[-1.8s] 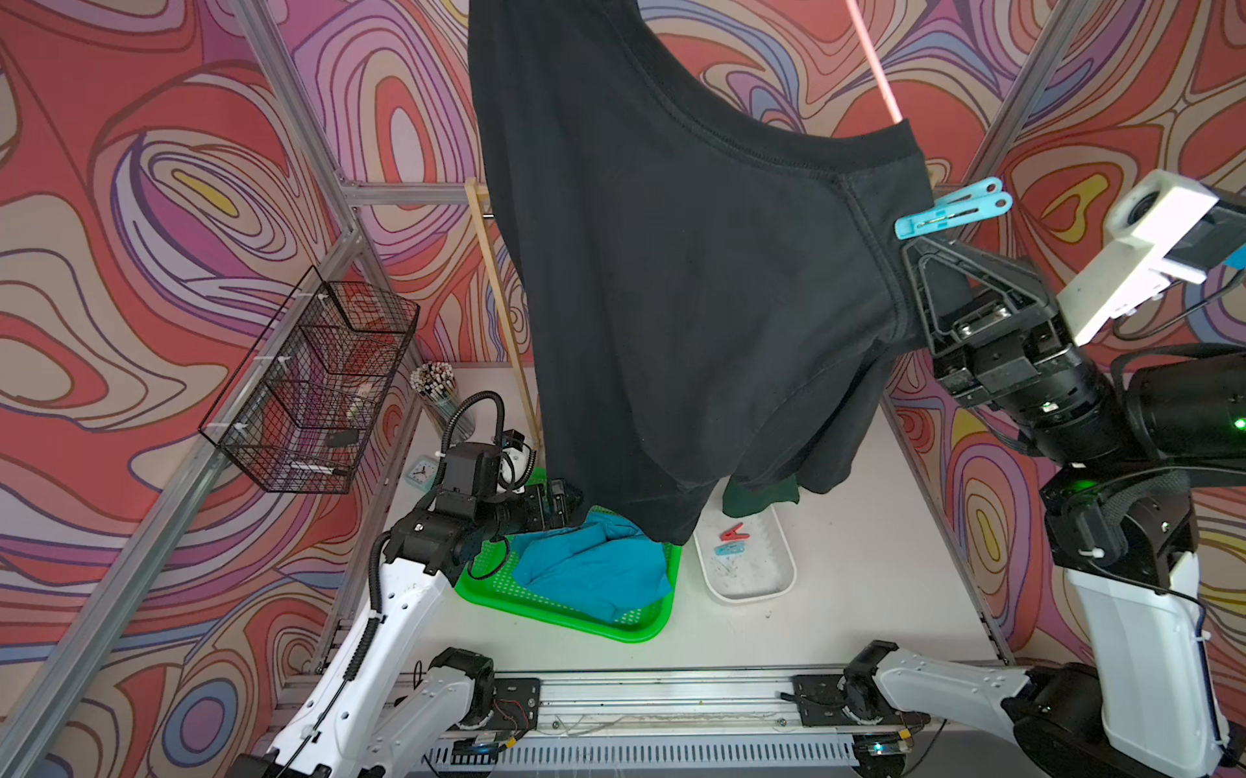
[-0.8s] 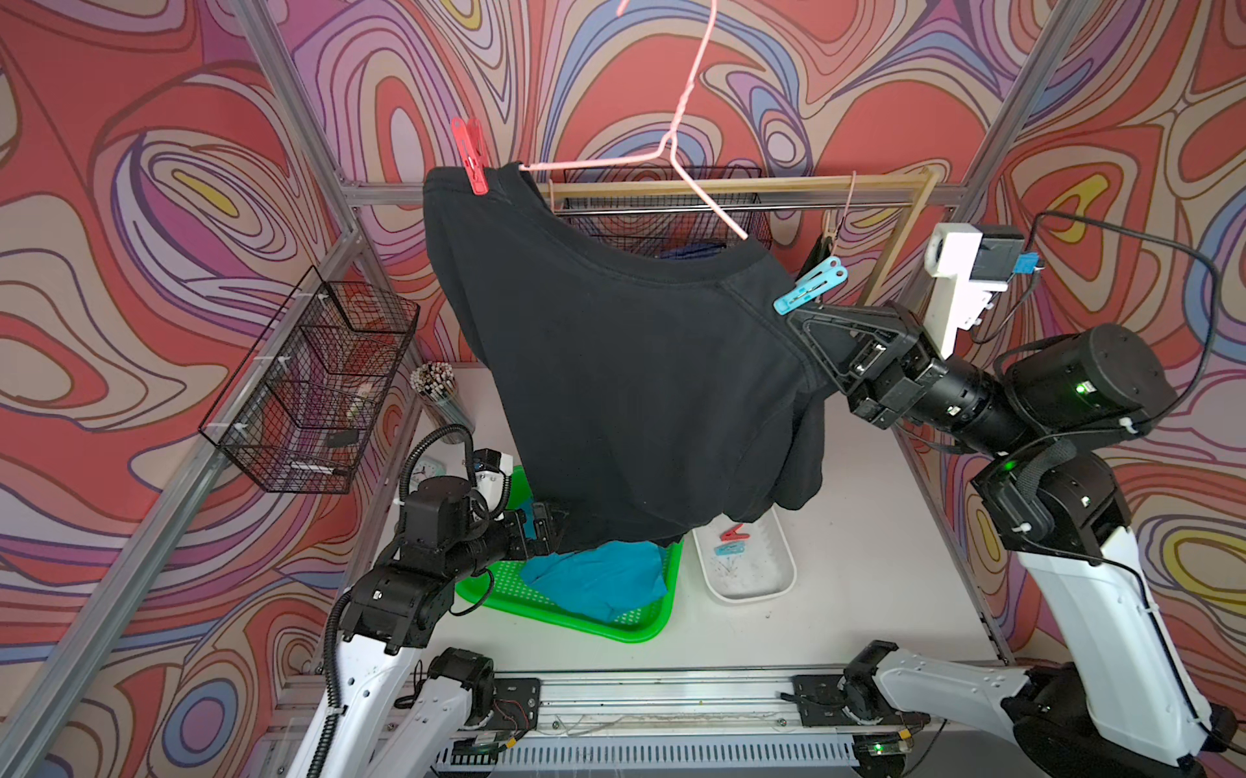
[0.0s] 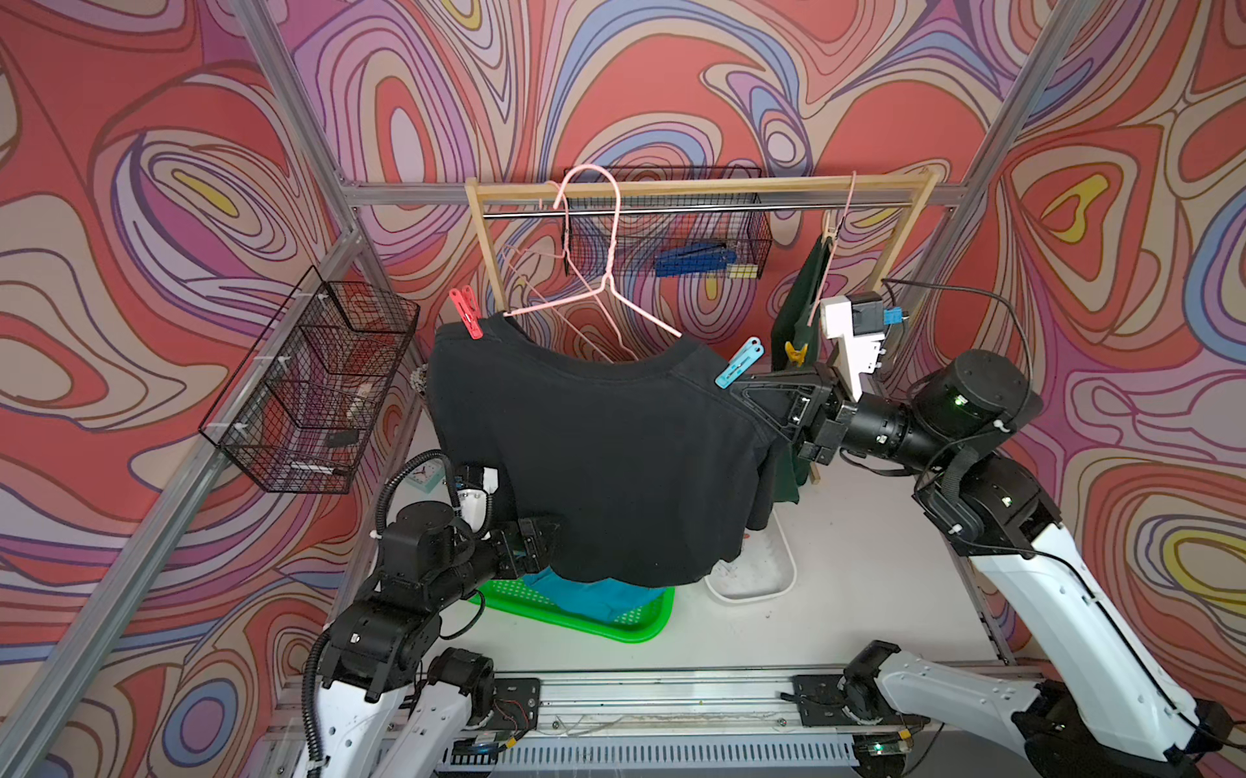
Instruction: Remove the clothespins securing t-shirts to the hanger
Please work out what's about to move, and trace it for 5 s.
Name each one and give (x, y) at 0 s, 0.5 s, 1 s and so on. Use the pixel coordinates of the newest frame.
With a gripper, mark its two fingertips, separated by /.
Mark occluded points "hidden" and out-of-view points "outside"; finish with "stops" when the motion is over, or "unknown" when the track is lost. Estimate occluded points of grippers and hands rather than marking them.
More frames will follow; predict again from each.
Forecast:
black t-shirt: (604, 451) (580, 486) (572, 519) (582, 531) (584, 533) (585, 527) (582, 535) (579, 545) stops
pink hanger: (594, 294) (555, 346) (535, 405) (533, 424) (532, 430) (548, 416) (549, 423) (540, 441) (538, 448) (537, 452) (547, 469)
light blue clothespin: (740, 362) (689, 401) (646, 440) (641, 453) (635, 459) (644, 451) (644, 459) (637, 475) (633, 480) (633, 480) (634, 507)
red clothespin: (465, 313) (423, 377) (424, 443) (434, 457) hidden (469, 424) hidden hidden hidden hidden hidden
robot's left gripper: (519, 526)/(563, 521) (515, 542)/(558, 535) (509, 541)/(553, 533) (508, 522)/(553, 514) (511, 506)/(556, 497) (515, 505)/(558, 499) (508, 480)/(554, 473) (518, 442)/(562, 435) (529, 422)/(545, 421) (537, 423)/(540, 423) (546, 439)/(548, 440)
robot's right gripper: (731, 384)/(731, 382) (685, 421)/(685, 420) (647, 459)/(647, 457) (640, 473)/(641, 471) (635, 477)/(636, 476) (646, 463)/(647, 461) (644, 475)/(645, 474) (637, 494)/(638, 492) (633, 498)/(634, 496) (629, 502)/(633, 496) (633, 500)/(649, 481)

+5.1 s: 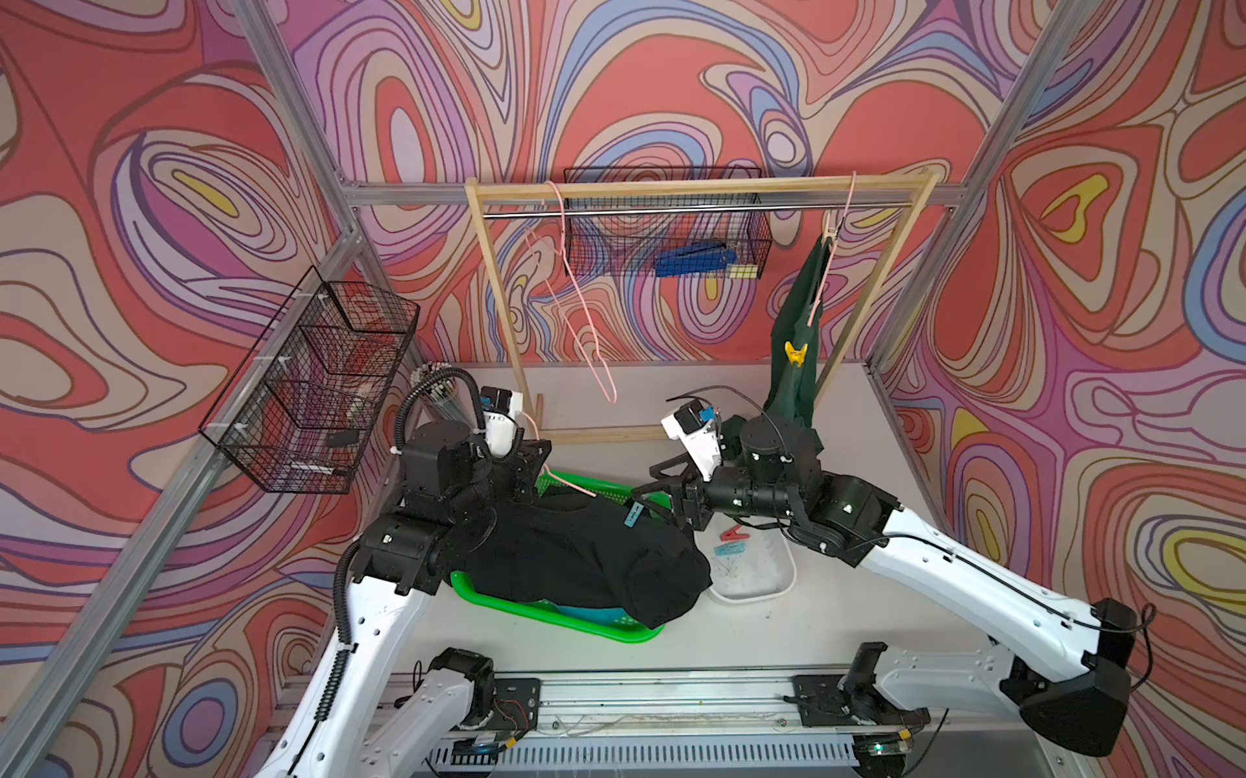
light blue clothespin: (635, 513) (634, 521) (633, 529) (631, 531) (638, 520) (657, 489) (677, 474) (710, 477) hidden (711, 541) (711, 541)
robot's right gripper: (632, 494)/(650, 474) (626, 510)/(647, 487) (628, 519)/(642, 502) (631, 524)/(640, 514) (632, 520)/(636, 515) (651, 484)/(656, 480) (678, 468)/(684, 466) (720, 463)/(727, 463) (721, 478)/(743, 478) (698, 480)/(731, 474) (655, 479)/(681, 463)

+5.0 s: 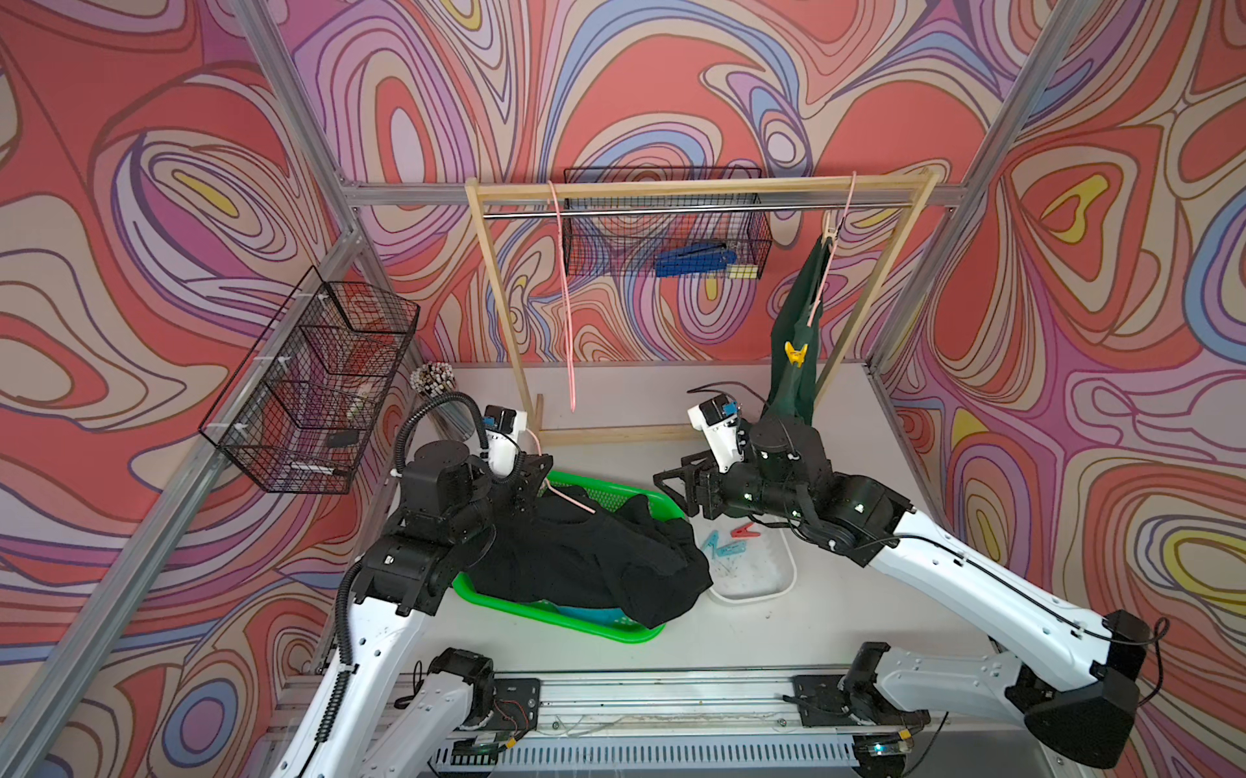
pink hanger: (555, 486) (557, 473) (564, 472) (573, 476) (575, 477) (578, 482) (582, 488) (590, 492) (582, 508) (574, 522) (566, 535)
robot's left gripper: (550, 459)/(552, 459) (559, 442)/(561, 442) (569, 444)/(571, 444) (584, 449)/(585, 449) (587, 450)/(588, 451) (583, 452)/(591, 454) (546, 467)/(591, 475) (486, 508)/(539, 492) (481, 516)/(534, 483) (497, 537)/(534, 493) (507, 526)/(532, 485)
robot's right gripper: (655, 479)/(681, 463) (632, 476)/(652, 454) (607, 488)/(625, 467) (595, 494)/(611, 473) (573, 491)/(585, 474) (573, 483)/(574, 481) (578, 488)/(579, 487) (592, 485)/(594, 483) (584, 513)/(586, 510) (582, 536)/(584, 533) (569, 557)/(570, 553)

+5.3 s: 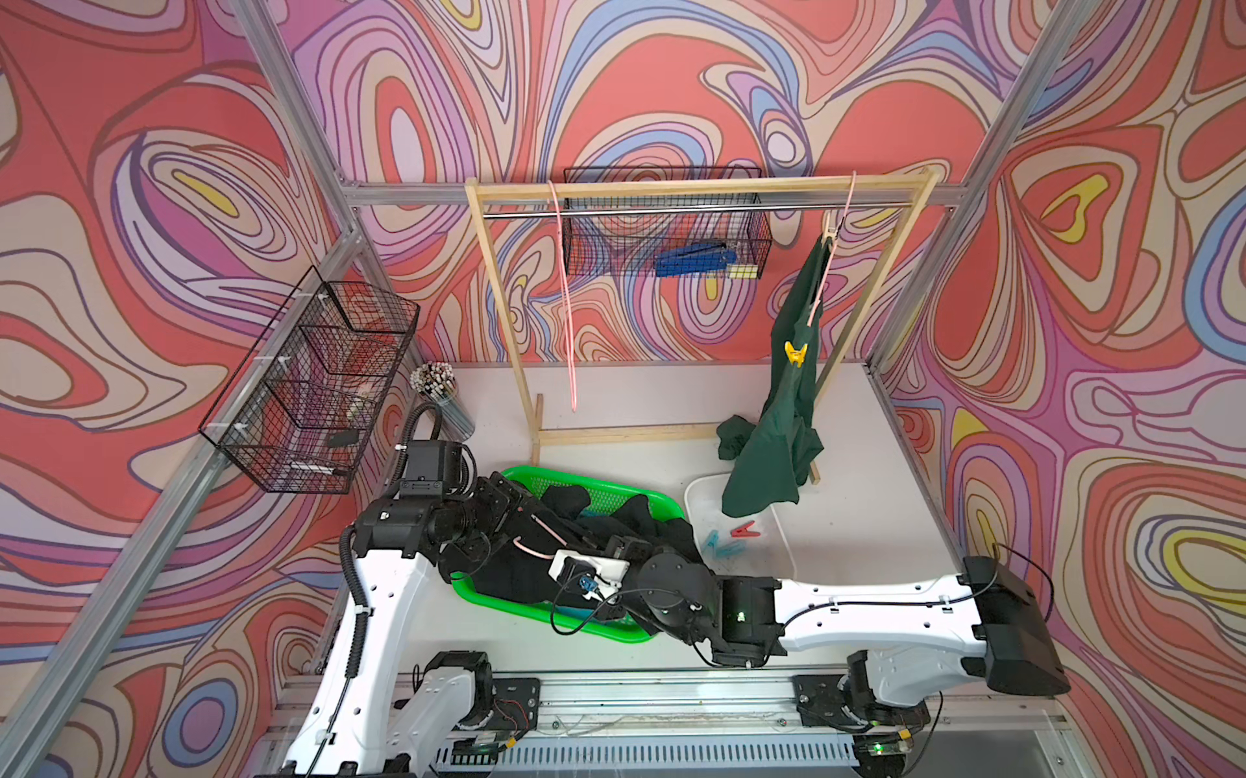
pink hanger: (561, 543) (561, 543) (561, 543) (561, 543) (561, 544) (556, 541) (548, 526) (547, 508) (560, 504) (582, 508) (587, 507)
red clothespin: hidden hidden (513, 508) (512, 510) (512, 511) (507, 508) (494, 506) (487, 515) (485, 521) (495, 527) (526, 516)
robot's left gripper: (508, 535)/(530, 495) (509, 527)/(524, 498) (502, 525)/(517, 495) (502, 518)/(513, 494) (505, 513)/(510, 501) (499, 507)/(504, 498) (476, 500)/(482, 492) (472, 510)/(479, 502) (470, 513)/(478, 506) (481, 522)/(488, 515) (502, 519)/(506, 514)
robot's right gripper: (568, 551)/(569, 548) (568, 553)/(569, 550) (568, 556)/(569, 553) (567, 558)/(568, 554) (568, 560)/(569, 557) (568, 559)/(570, 556) (560, 523)/(562, 520) (536, 512)/(538, 510) (550, 503)/(554, 500) (574, 509)/(599, 493) (609, 496)/(648, 472)

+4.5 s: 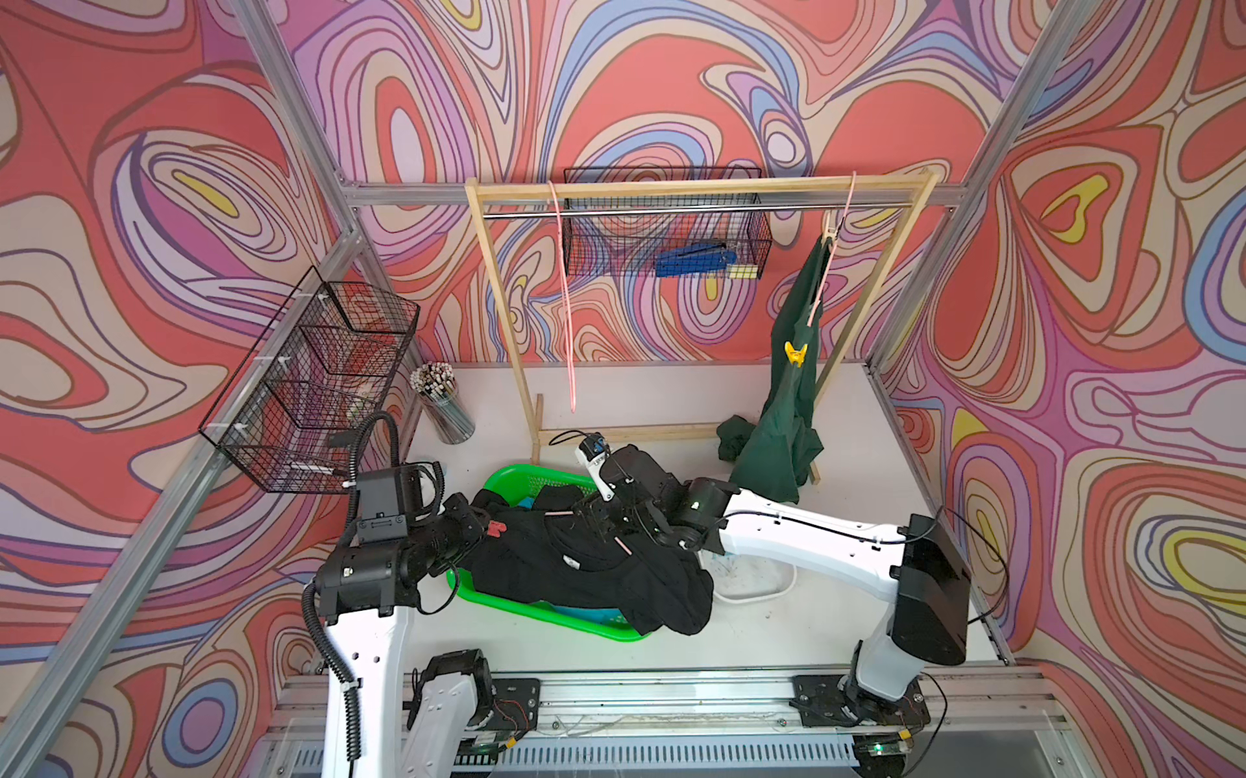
red clothespin: (495, 527) (526, 516) (557, 504) (617, 509) (682, 515) (708, 514) (733, 512) (716, 522) stops
robot's left gripper: (481, 522)/(488, 515) (502, 519)/(506, 514) (541, 497)/(546, 493) (607, 491)/(612, 488) (673, 501)/(679, 499) (722, 505)/(729, 504) (733, 500)/(751, 498) (724, 495)/(755, 492) (653, 472)/(711, 475) (590, 482)/(646, 486) (532, 498)/(586, 493)
robot's right gripper: (574, 509)/(599, 493) (609, 496)/(647, 472) (651, 475)/(698, 455) (698, 464)/(745, 454) (726, 471)/(775, 463) (749, 470)/(802, 463) (756, 474)/(810, 463) (751, 477)/(804, 463) (714, 485)/(757, 464) (682, 477)/(718, 458) (627, 493)/(662, 474)

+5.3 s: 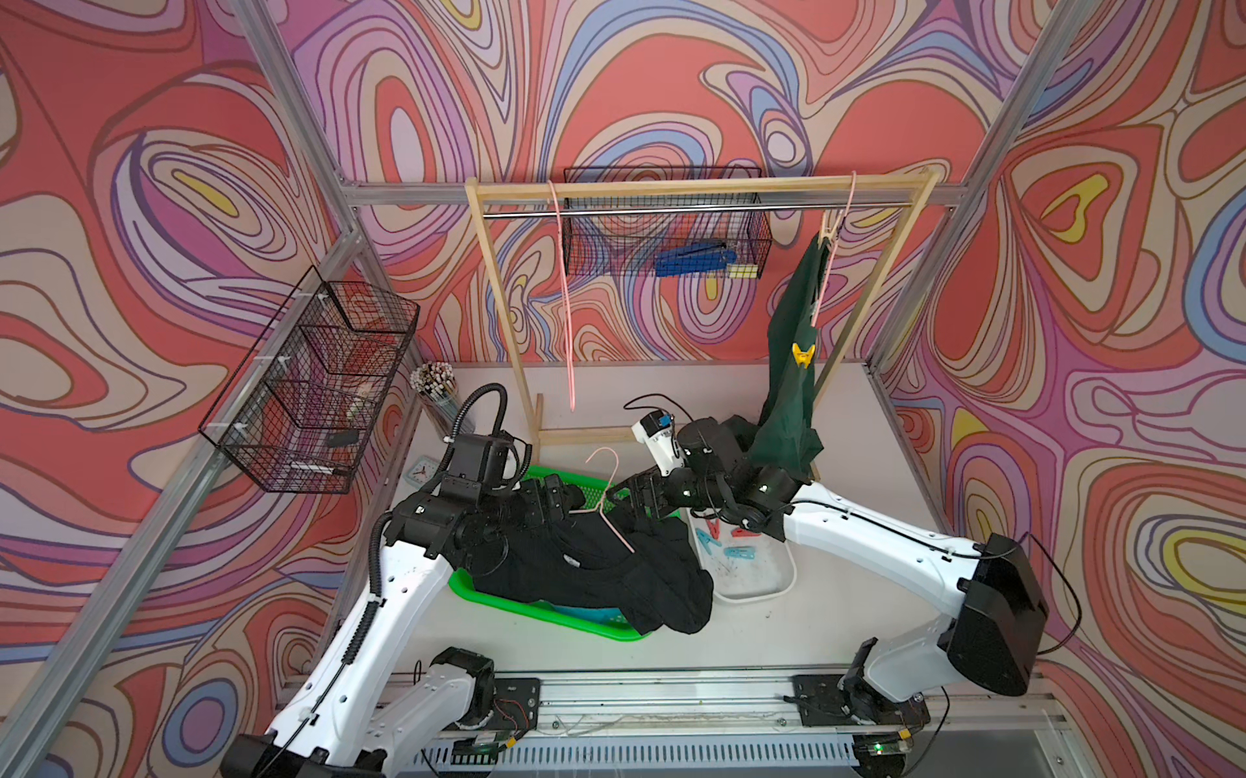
black t-shirt: (590, 562) (590, 562) (590, 562) (590, 556) (583, 554) (587, 555) (595, 560) (602, 564) (610, 566) (624, 568) (631, 568)
pink hanger: (594, 506) (594, 506) (590, 505) (592, 498) (612, 485) (623, 491) (630, 494) (637, 496) (643, 492) (645, 492) (658, 486)
robot's left gripper: (524, 513)/(572, 498) (540, 518)/(581, 500) (539, 518)/(581, 499) (513, 502)/(560, 485) (495, 495)/(539, 468) (492, 497)/(529, 471) (485, 504)/(523, 474) (518, 491)/(523, 485) (518, 497)/(531, 483) (542, 499)/(543, 498) (524, 494)/(525, 493)
robot's right gripper: (608, 495)/(638, 481) (589, 488)/(607, 483) (585, 493)/(590, 492) (586, 482)/(588, 481) (611, 471)/(613, 470) (623, 480)/(625, 478) (634, 485)/(635, 484) (640, 484)/(641, 483) (646, 479)/(648, 477) (649, 475)/(650, 474) (665, 470)/(666, 469)

